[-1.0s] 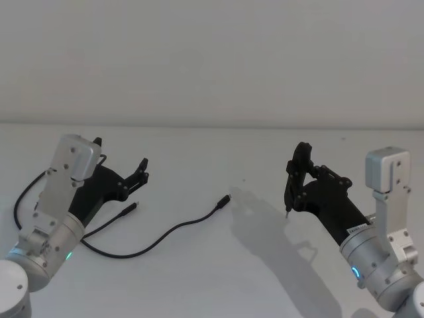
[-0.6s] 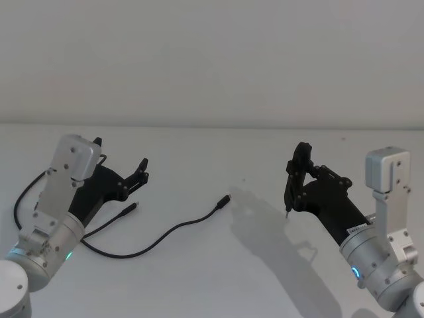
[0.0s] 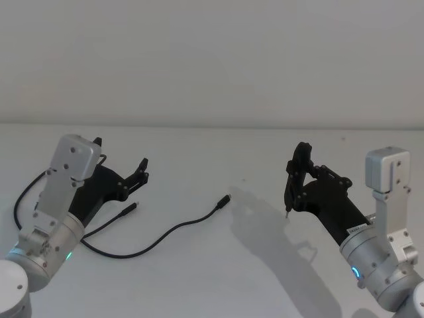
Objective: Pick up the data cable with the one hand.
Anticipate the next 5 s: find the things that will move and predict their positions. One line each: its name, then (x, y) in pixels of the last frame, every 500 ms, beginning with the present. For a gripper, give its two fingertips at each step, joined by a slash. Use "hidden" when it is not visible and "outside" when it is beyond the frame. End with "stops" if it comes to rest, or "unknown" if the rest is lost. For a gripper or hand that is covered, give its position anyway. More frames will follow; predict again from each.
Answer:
black tester pen: (296, 176) (296, 176) (282, 160) (273, 149) (263, 138) (253, 127) (252, 129) (250, 131) (249, 135) (248, 140) (247, 145)
left gripper: (99, 138)/(145, 160) (99, 138)/(145, 160) (111, 133)/(156, 158) (126, 149)/(164, 177) (141, 165)/(173, 197) (156, 182)/(182, 217) (162, 186)/(187, 221) (168, 191)/(193, 224) (171, 196)/(195, 229) (171, 200)/(195, 234) (175, 204)/(197, 235)
right gripper: (290, 164)/(304, 160) (290, 164)/(304, 160) (276, 148)/(290, 144) (267, 137)/(281, 133) (257, 126)/(271, 121) (248, 115)/(262, 110) (246, 117)/(260, 112) (245, 118)/(259, 114) (244, 122)/(258, 118) (244, 128)/(257, 124) (243, 132)/(257, 128)

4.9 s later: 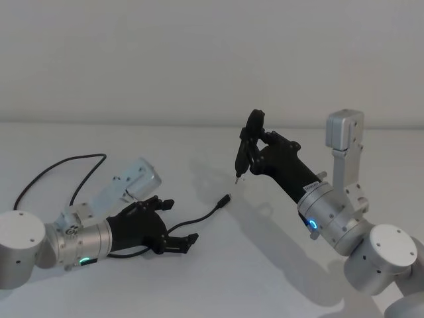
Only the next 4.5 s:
black tester pen: (247, 144) (248, 146) (248, 148) (247, 150) (243, 150) (239, 152) stops
left gripper: (174, 203)/(197, 236) (179, 207)/(196, 229) (182, 213)/(190, 223) (184, 216)/(186, 220) stops
right gripper: (242, 132)/(256, 128) (243, 133)/(257, 129) (244, 135)/(257, 131) (243, 137)/(256, 133) (238, 137)/(252, 133) (235, 139)/(248, 135) (232, 142)/(246, 138) stops

